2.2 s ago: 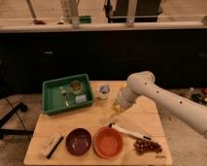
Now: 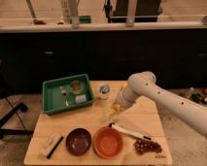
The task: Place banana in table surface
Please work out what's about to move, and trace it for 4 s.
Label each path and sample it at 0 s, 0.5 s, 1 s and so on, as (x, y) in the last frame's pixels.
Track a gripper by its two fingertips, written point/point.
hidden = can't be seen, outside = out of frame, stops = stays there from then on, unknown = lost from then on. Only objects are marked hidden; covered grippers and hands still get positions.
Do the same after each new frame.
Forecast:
pale yellow banana: (109, 118) (110, 117) (110, 116) (109, 115) (109, 114) (110, 113) (110, 112) (111, 113) (112, 117)
robot's right gripper: (114, 110)/(113, 109) (114, 109)/(113, 108) (114, 109)/(113, 108) (113, 109)/(113, 108) (114, 109)/(113, 108) (114, 108)/(114, 107) (116, 111)/(112, 105) (120, 117)/(110, 101) (121, 117)/(109, 100)

